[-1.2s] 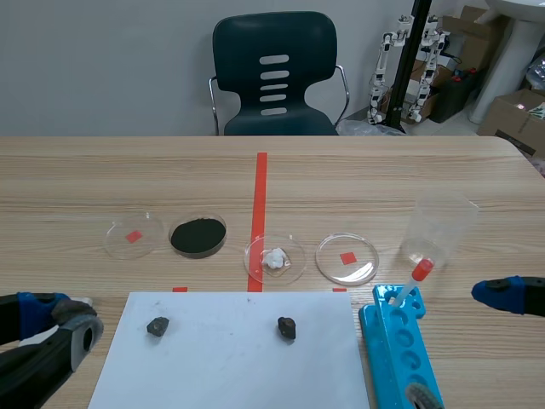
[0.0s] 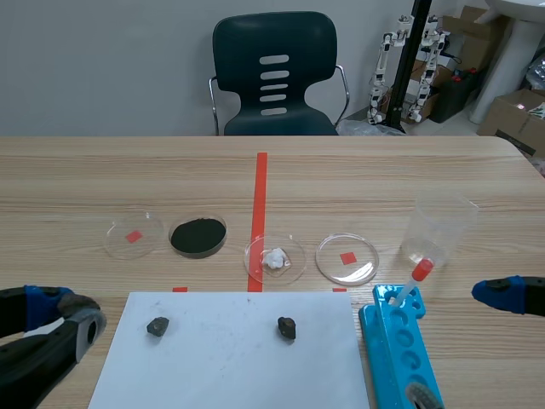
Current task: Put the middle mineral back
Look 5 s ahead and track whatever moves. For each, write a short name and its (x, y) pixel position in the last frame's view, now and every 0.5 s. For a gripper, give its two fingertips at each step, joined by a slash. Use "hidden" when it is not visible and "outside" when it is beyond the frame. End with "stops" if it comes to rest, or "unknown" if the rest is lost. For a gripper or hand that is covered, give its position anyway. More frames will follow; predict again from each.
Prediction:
dark mineral rock: (79, 308) (155, 286) (201, 273) hidden hidden hidden hidden hidden hidden (216, 324) (216, 324)
robot's left gripper: (71, 309)/(89, 321) (152, 268)/(169, 279) (204, 287)/(220, 295) (225, 303)/(241, 309) (226, 308)/(241, 312) (211, 315)/(227, 318) (210, 318)/(225, 321) (194, 313)/(241, 323) (188, 313)/(248, 325) (188, 312)/(248, 325) (196, 303)/(257, 317)

